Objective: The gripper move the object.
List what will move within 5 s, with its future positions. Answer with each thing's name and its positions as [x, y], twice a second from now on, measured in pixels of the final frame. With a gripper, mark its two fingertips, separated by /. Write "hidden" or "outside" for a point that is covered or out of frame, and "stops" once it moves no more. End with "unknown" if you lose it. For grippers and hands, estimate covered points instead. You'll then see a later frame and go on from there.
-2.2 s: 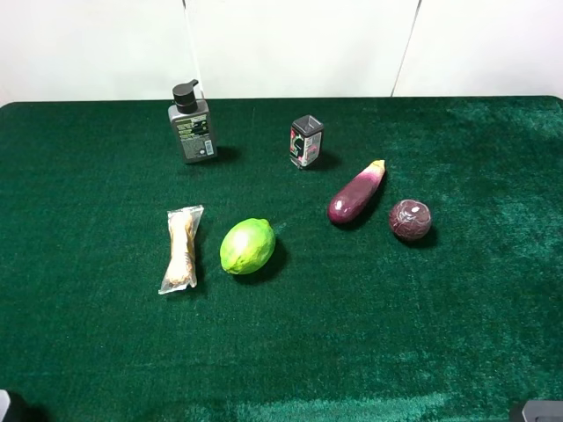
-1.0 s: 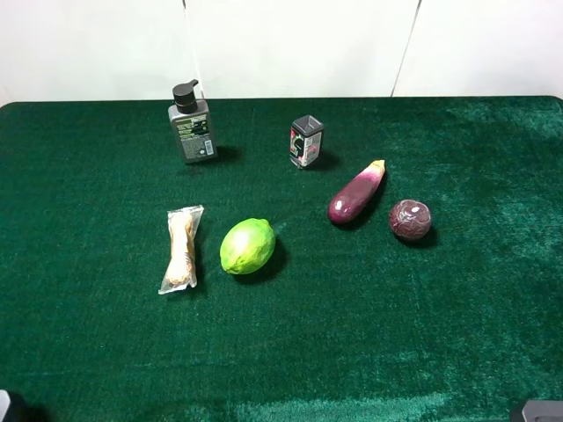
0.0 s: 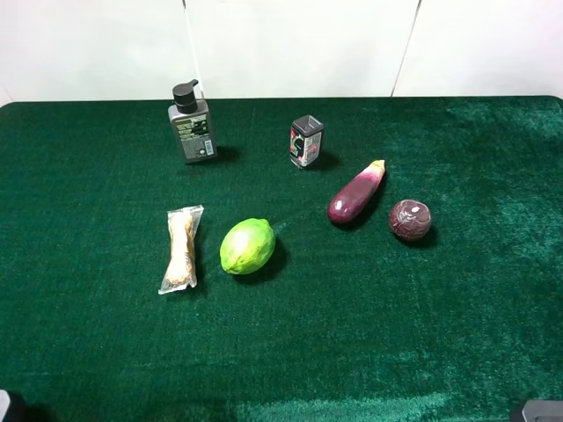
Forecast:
black robot gripper: outside outside outside [122, 67]/[104, 28] [156, 78]/[139, 41] [185, 104]/[166, 65] [195, 124]/[181, 87] [206, 137]/[191, 99] [210, 139]/[195, 105] [204, 133]/[196, 112] [203, 132]/[195, 111]

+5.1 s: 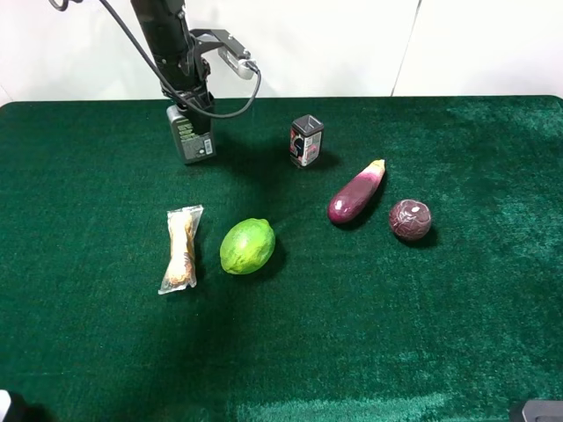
gray pump bottle: [191, 127] [197, 95] [203, 64] [233, 56] [281, 63] [330, 81] [378, 121] [393, 199] [356, 234] [323, 254] [311, 263]
black robot gripper: [202, 132]/[194, 111] [210, 101]/[200, 80] [218, 71]/[205, 50] [251, 64]/[236, 41] [301, 72]/[284, 47] [354, 90]/[332, 62] [409, 131]/[379, 100] [422, 214]/[389, 177] [384, 250]/[355, 216] [344, 268]/[322, 238] [331, 276]/[311, 248]

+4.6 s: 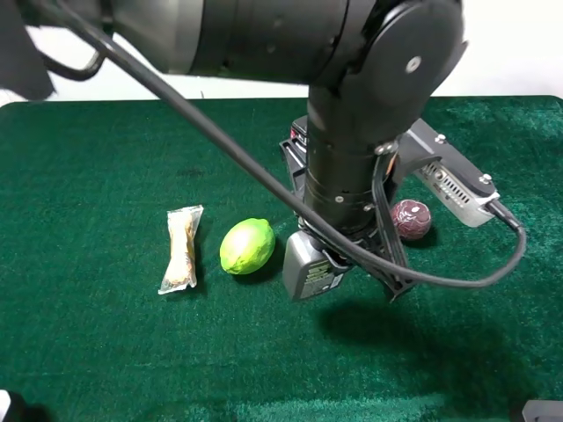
gray pump bottle: [318, 256] [310, 264] [301, 273] [300, 275] [302, 275] [303, 274] [309, 274] [314, 274] stops
black robot gripper: [340, 270]/[318, 241] [329, 277]/[310, 250] [319, 285]/[302, 258] [321, 291]/[296, 257] [327, 296]/[290, 254] [333, 301]/[285, 250] [338, 300]/[286, 246] [337, 288]/[283, 233] [310, 255]/[259, 198] [256, 216]/[213, 163] outside

